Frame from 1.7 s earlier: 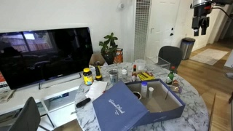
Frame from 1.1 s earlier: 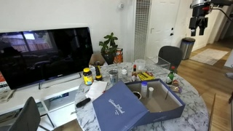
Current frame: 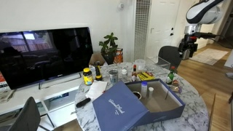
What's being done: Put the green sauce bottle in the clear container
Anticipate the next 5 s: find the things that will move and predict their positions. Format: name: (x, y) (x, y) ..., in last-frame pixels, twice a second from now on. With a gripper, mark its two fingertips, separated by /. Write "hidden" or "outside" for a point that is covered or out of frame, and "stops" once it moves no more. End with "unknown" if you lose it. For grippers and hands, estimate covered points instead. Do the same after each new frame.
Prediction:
gripper: (190, 57)/(182, 58) (187, 58)/(178, 58) (183, 63)/(173, 64) (182, 63)/(172, 65) (179, 66)/(169, 66) (176, 69)/(170, 69) (173, 71)/(172, 71) (173, 69)/(171, 69) (178, 69)/(170, 70) (180, 70)/(171, 72) (178, 71)/(171, 72)

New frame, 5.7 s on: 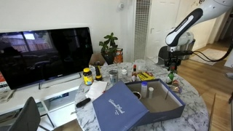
green sauce bottle: (170, 77) (170, 72) (170, 67) (170, 52) (169, 49) (162, 51) (160, 54) (159, 57) (159, 61) (159, 64) (158, 66)
gripper: (176, 70)/(169, 71) (174, 71)/(171, 71) (175, 60)/(172, 60) (177, 40)/(174, 40) (176, 41)/(172, 42) (166, 44)/(163, 45) (163, 47)/(160, 48) (162, 53)/(159, 53) (162, 57)/(160, 57) (162, 59)/(159, 59) (163, 60)/(158, 60)

